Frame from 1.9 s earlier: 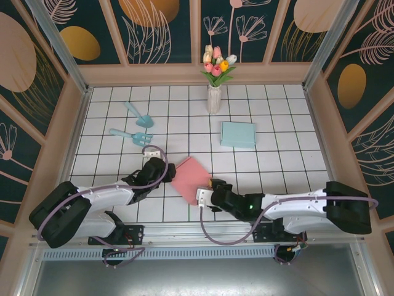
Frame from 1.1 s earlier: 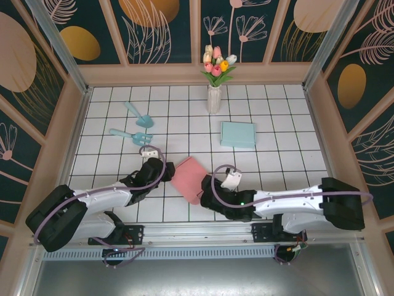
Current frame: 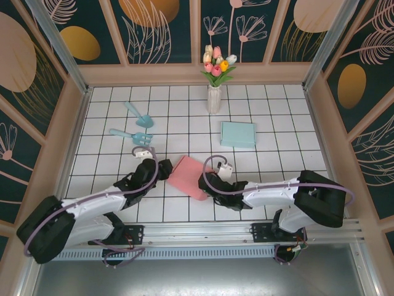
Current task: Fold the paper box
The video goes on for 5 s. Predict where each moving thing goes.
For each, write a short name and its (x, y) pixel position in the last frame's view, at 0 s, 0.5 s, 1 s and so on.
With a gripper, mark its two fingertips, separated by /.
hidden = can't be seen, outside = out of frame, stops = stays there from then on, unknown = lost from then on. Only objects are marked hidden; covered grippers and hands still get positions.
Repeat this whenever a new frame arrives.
robot's left gripper: (160, 164)/(169, 162) (157, 175)/(171, 169) (160, 176)/(174, 167) (166, 181)/(180, 172) (168, 184)/(183, 174) (163, 185)/(179, 175) (168, 188)/(184, 177) (170, 187)/(185, 178) (173, 187)/(186, 178) stops
robot's right gripper: (204, 177)/(212, 180) (204, 174)/(213, 175) (203, 174)/(212, 174) (203, 174)/(211, 173) (204, 175)/(212, 174) (204, 175)/(213, 174) (204, 175)/(213, 174) (206, 175)/(215, 175) stops

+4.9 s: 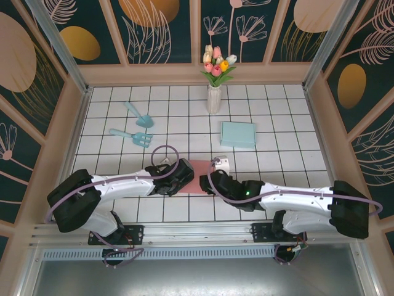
pink paper box: (195, 176) (195, 176) (195, 176) (195, 176) (195, 176) (195, 176) (195, 175) (195, 175) (195, 174) (195, 169) (195, 167)
robot's left gripper: (175, 186)/(187, 176) (175, 186)/(187, 176) (175, 186)/(187, 176) (175, 186)/(187, 176) (174, 185)/(186, 176) (173, 185)/(185, 175) (172, 184)/(185, 175) (172, 184)/(185, 175) (172, 182)/(185, 173) (174, 179)/(187, 170) (175, 178)/(187, 168)
robot's right gripper: (204, 176)/(215, 175) (210, 185)/(221, 184) (208, 189)/(214, 188) (208, 189)/(214, 189) (207, 189)/(213, 188) (206, 189)/(212, 188) (206, 190)/(212, 188) (207, 190)/(212, 189) (208, 187)/(212, 186) (212, 187)/(218, 185) (209, 189)/(215, 187)

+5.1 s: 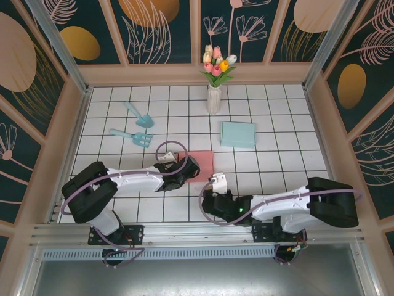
robot's left gripper: (175, 178)/(187, 168) (175, 178)/(187, 168) (175, 177)/(188, 168) (175, 177)/(188, 168) (176, 176)/(188, 168) (175, 176)/(188, 167) (175, 176)/(188, 167) (176, 176)/(188, 167) (176, 175)/(189, 167) (175, 174)/(188, 166) (172, 160)/(190, 152)
robot's right gripper: (207, 188)/(213, 186) (207, 182)/(217, 180) (211, 177)/(221, 176) (207, 180)/(215, 179) (209, 180)/(215, 180) (210, 179)/(218, 178) (210, 179)/(217, 178) (210, 178)/(217, 176) (209, 173)/(217, 171) (206, 170)/(215, 167) (219, 161)/(219, 161)

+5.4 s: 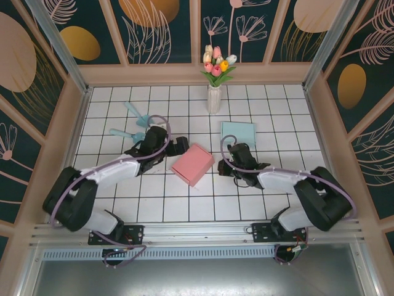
pink paper box: (193, 165) (195, 165) (197, 166) (199, 166) (200, 166) (201, 166) (204, 169) (205, 169) (203, 166) (203, 166) (206, 163)
robot's left gripper: (166, 145)/(185, 142) (186, 151)/(199, 151) (192, 147)/(204, 147) (183, 143)/(197, 141) (178, 166)/(191, 165) (177, 166)/(190, 165) (182, 169)/(195, 166) (177, 158)/(192, 153) (170, 174)/(183, 169) (182, 175)/(195, 170) (187, 165)/(202, 160)
robot's right gripper: (220, 165)/(220, 165) (214, 162)/(214, 162) (213, 157)/(213, 157) (225, 165)/(225, 165) (215, 186)/(215, 186) (205, 184)/(206, 184) (202, 184)/(202, 184) (201, 181)/(204, 182) (217, 160)/(232, 159) (213, 160)/(227, 158) (214, 158)/(223, 157)

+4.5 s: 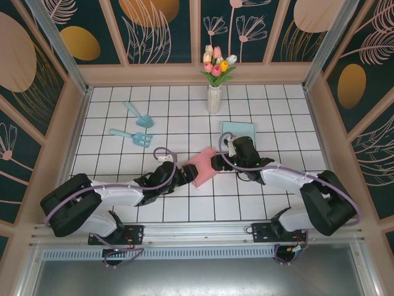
pink paper box: (203, 166) (206, 163) (195, 134) stops
robot's left gripper: (183, 175)/(196, 169) (187, 164)/(201, 159) (176, 134)/(190, 127) (175, 132)/(189, 125) (155, 127)/(172, 118) (105, 147)/(128, 138) (98, 144)/(120, 136) (99, 141)/(121, 134) stops
robot's right gripper: (213, 160)/(227, 157) (214, 158)/(223, 157) (204, 135)/(213, 135) (199, 130)/(210, 131) (211, 124)/(227, 123) (263, 127)/(286, 132) (278, 139)/(299, 147) (275, 134)/(296, 140) (270, 135)/(291, 139) (267, 131)/(288, 134) (266, 132)/(287, 135)

